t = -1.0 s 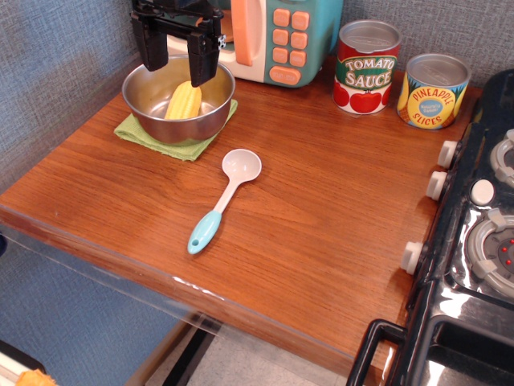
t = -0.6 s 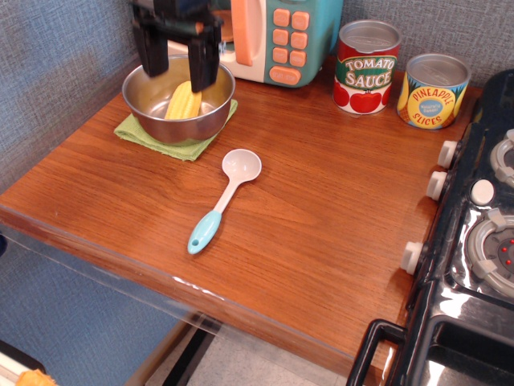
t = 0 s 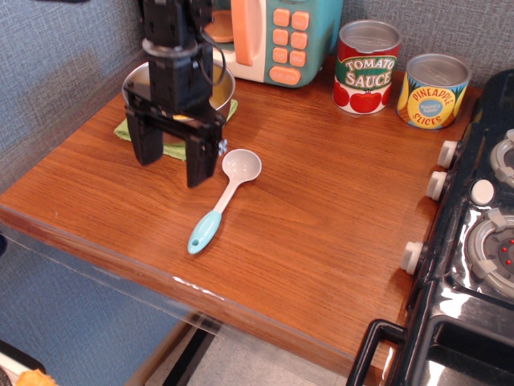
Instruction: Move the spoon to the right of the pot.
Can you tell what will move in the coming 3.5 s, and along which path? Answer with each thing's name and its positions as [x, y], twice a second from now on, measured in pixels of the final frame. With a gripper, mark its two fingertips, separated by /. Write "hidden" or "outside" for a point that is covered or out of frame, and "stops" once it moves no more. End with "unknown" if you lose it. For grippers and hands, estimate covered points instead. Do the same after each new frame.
white spoon with blue handle: [226, 199] [226, 199] [226, 199] [226, 179] [289, 94] [291, 113] [275, 129] [275, 129]
black robot gripper: [149, 162]/[198, 184] [175, 202]/[224, 223] [197, 221]/[236, 240] [201, 198]/[225, 208] [266, 115]/[287, 122] [270, 134]/[290, 142] [252, 146]/[273, 156] [239, 112]/[284, 131]

